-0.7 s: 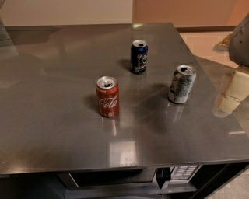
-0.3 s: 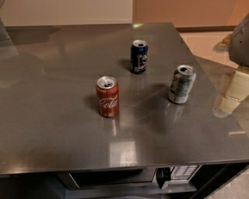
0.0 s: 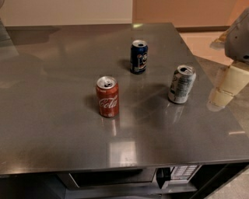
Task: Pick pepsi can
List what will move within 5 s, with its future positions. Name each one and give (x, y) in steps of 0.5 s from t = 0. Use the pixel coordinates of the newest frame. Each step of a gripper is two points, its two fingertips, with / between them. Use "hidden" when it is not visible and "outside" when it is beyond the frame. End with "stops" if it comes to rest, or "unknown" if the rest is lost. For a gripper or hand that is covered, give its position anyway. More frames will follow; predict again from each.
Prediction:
blue Pepsi can: (139, 57) (139, 57) (139, 57) (139, 57) (139, 57) (139, 57) (139, 56) (139, 55) (139, 53) (140, 49) (143, 42)
robot gripper: (213, 107)/(212, 46) (190, 87)/(197, 35) (171, 71)/(181, 28) (153, 59)/(165, 26) (140, 57)/(150, 28) (132, 59)/(143, 31) (132, 57)/(141, 35) (134, 54)/(140, 40) (135, 51)/(140, 39) (137, 46)/(142, 35) (141, 39)/(146, 28)

